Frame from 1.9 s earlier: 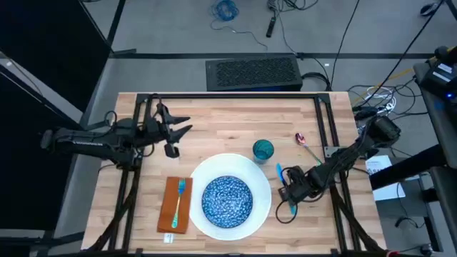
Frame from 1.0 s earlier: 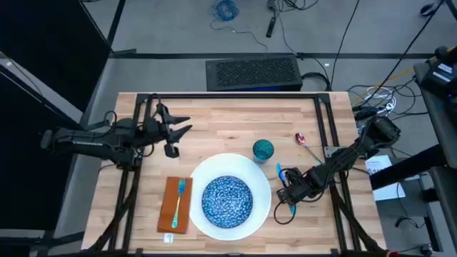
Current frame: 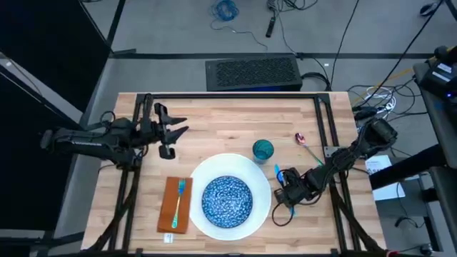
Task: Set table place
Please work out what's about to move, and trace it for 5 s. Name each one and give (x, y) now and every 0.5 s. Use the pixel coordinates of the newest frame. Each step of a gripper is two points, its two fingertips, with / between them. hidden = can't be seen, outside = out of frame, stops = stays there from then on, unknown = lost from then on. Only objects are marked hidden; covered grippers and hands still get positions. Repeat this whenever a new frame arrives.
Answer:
right gripper: (287, 191)/(283, 193) (284, 196)/(278, 199) (293, 204)/(285, 209) (290, 211)/(283, 215) (286, 211)/(279, 215) (286, 207)/(277, 212) (285, 204)/(275, 209) (284, 203)/(273, 207) stops

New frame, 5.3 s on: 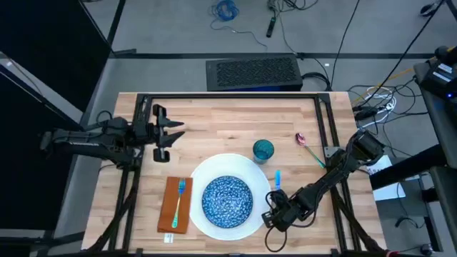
iridescent spoon: (309, 149) (309, 149) (309, 149) (309, 149) (309, 149) (309, 149) (309, 149) (309, 149) (309, 150) (307, 157) (303, 170)
right gripper: (281, 203)/(276, 205) (283, 201)/(274, 206) (295, 185)/(283, 191) (301, 158)/(291, 166) (309, 150)/(298, 158) (315, 143)/(304, 152) (314, 144)/(303, 152) (313, 146)/(304, 152) (311, 148)/(306, 151) (308, 156)/(304, 158) (305, 168)/(301, 170)

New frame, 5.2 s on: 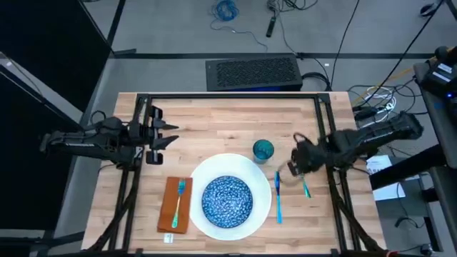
iridescent spoon: (302, 175) (298, 192) (297, 199) stops
teal cup: (263, 151) (263, 151) (263, 151) (263, 151) (263, 151) (263, 151) (263, 151) (264, 152) (265, 153) (275, 150) (280, 149)
right gripper: (304, 173)/(300, 175) (301, 191)/(296, 192) (300, 197)/(294, 199) (300, 195)/(291, 197) (301, 193)/(289, 196) (300, 166)/(291, 176) (281, 144)/(279, 154) (274, 145)/(272, 152) (270, 146)/(268, 150) (281, 142)/(278, 146) (285, 141)/(283, 145)

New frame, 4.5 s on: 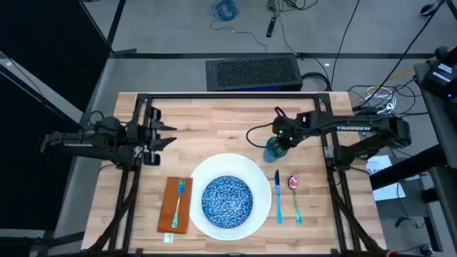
left gripper: (177, 128)/(177, 137) (177, 128)/(177, 137) (177, 128)/(177, 137) (177, 128)/(177, 137) (177, 128)/(177, 137) (177, 127)/(178, 135) (176, 121)/(177, 128) (170, 126)/(171, 133) (178, 136)/(178, 142) (182, 139)/(182, 145) (182, 138)/(183, 144)
right gripper: (281, 142)/(278, 146) (285, 141)/(283, 145) (281, 141)/(278, 145) (280, 142)/(277, 146) (284, 142)/(275, 147) (289, 140)/(280, 144) (297, 144)/(300, 153) (306, 162)/(312, 171) (297, 169)/(302, 178) (294, 174)/(300, 182) (293, 178)/(298, 187)

